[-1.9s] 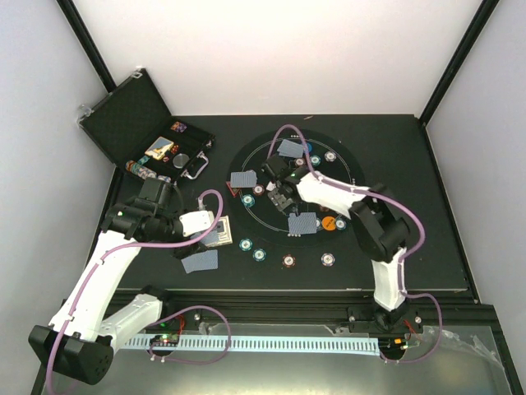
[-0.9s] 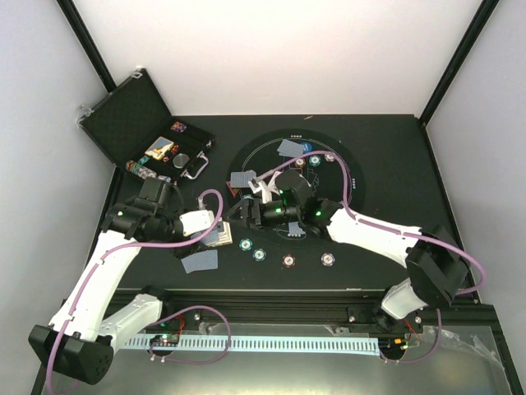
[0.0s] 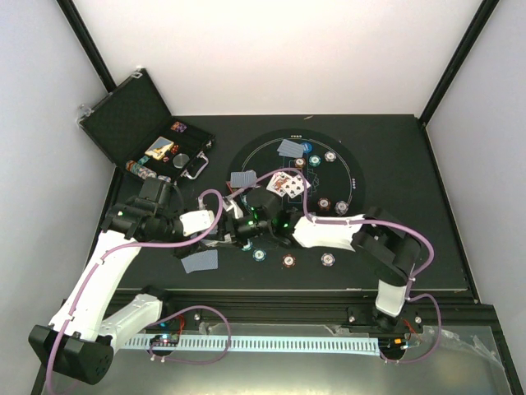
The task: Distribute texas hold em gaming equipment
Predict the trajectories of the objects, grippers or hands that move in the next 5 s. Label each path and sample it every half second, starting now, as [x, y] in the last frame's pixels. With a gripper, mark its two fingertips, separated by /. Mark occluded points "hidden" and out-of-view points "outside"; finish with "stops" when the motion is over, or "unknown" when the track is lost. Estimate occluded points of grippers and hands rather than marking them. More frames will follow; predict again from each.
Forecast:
blue-backed playing card: [210, 235] [210, 235] [214, 232] [234, 216] [277, 192] [310, 178] stops
right gripper: [206, 239]/[206, 231] [209, 237]/[209, 232] [215, 230]/[215, 227] [237, 215]/[237, 212] [280, 191]/[280, 189] [314, 178]/[313, 175] [320, 178]/[319, 174] [311, 189]/[310, 179] [252, 214]/[252, 205] [213, 235]/[213, 226] [210, 235]/[210, 229]

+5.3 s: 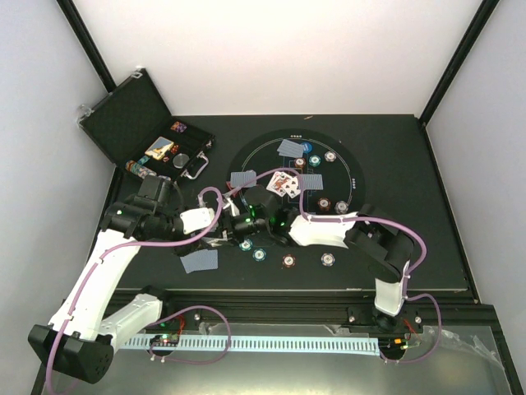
blue-backed playing card: [209, 233] [220, 226] [233, 218] [304, 182] [330, 179] [330, 178] [325, 183] stops
deck of blue-backed cards: [205, 234] [205, 234] [205, 235] [197, 249] stops
left gripper: [207, 244]/[199, 225] [207, 244]/[199, 225] [207, 245]/[199, 227] [200, 259]/[192, 242] [201, 261]/[194, 244] [203, 257]/[194, 241] [204, 233]/[191, 220] [205, 212]/[188, 204] [202, 209]/[175, 202] [196, 209]/[157, 200] [195, 200]/[154, 192]
right gripper: [208, 235]/[208, 230] [219, 224]/[219, 221] [232, 218]/[232, 215] [305, 182]/[305, 179] [330, 179]/[330, 176] [330, 178]/[330, 175] [331, 182]/[333, 173] [348, 192]/[355, 175] [363, 199]/[374, 180] [369, 201]/[381, 184] [363, 195]/[371, 177]

